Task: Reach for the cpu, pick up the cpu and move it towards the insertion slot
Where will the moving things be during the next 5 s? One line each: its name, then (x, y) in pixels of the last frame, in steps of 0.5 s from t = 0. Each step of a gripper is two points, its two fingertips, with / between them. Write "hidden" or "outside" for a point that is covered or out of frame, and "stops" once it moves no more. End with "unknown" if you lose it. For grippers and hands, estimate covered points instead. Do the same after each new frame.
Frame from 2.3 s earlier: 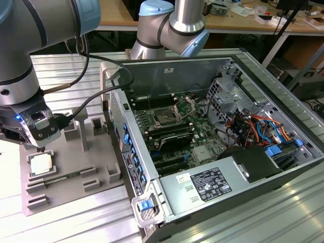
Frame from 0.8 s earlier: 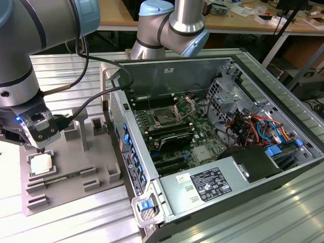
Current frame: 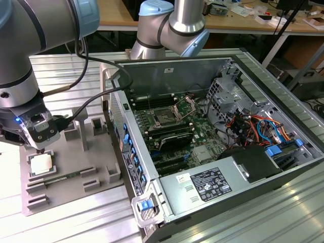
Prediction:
gripper: (41, 148)/(41, 148) (40, 149)/(40, 149) (40, 152)/(39, 152) (40, 155)/(39, 155) (40, 157)/(40, 157) (40, 157)/(40, 157) (40, 158)/(40, 158) (40, 159)/(40, 159) stops

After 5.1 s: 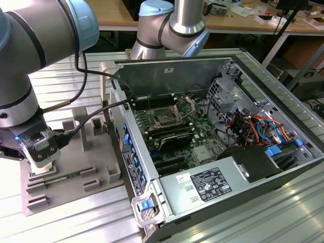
gripper: (41, 161)/(40, 161) (41, 162)/(41, 162) (41, 162)/(41, 162) (41, 162)/(41, 163) (43, 162)/(40, 163) (49, 161)/(33, 164) (52, 160)/(30, 165) stops

